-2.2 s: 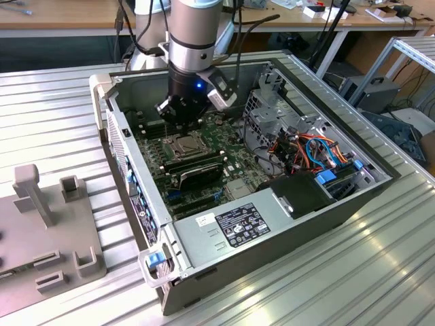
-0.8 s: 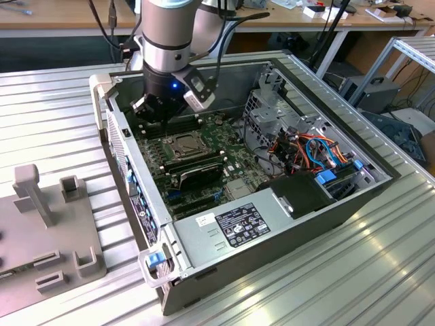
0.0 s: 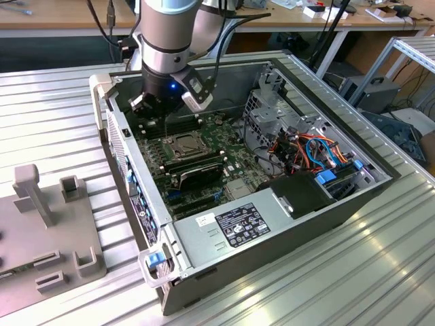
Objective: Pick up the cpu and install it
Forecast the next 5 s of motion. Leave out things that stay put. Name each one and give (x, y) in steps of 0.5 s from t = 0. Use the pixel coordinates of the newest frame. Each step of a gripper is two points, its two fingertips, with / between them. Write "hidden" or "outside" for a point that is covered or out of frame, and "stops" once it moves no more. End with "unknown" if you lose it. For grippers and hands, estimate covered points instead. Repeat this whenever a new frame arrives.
metal CPU socket lever: (167, 128) (170, 128) (173, 128) (176, 128) stops
gripper: (160, 124)/(160, 124) (164, 123)/(163, 123) (169, 122)/(169, 122) (169, 121)/(169, 121) (171, 121)/(171, 122) (174, 122)/(173, 122) (174, 122)/(174, 122) stops

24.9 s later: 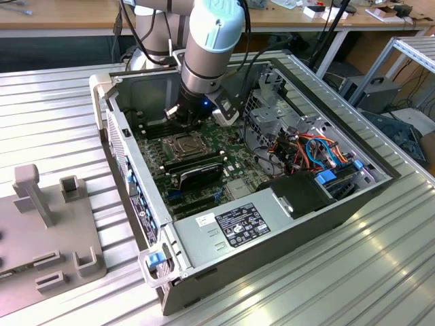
gripper: (188, 128)/(187, 128) (188, 126)/(188, 126) (188, 125)/(188, 125) (189, 126)/(189, 126) (191, 130)/(191, 130) (193, 134)/(192, 134) (194, 136)/(193, 136) (193, 136)/(193, 136) (192, 137)/(191, 137) (191, 138)/(191, 138) (188, 138)/(188, 139)

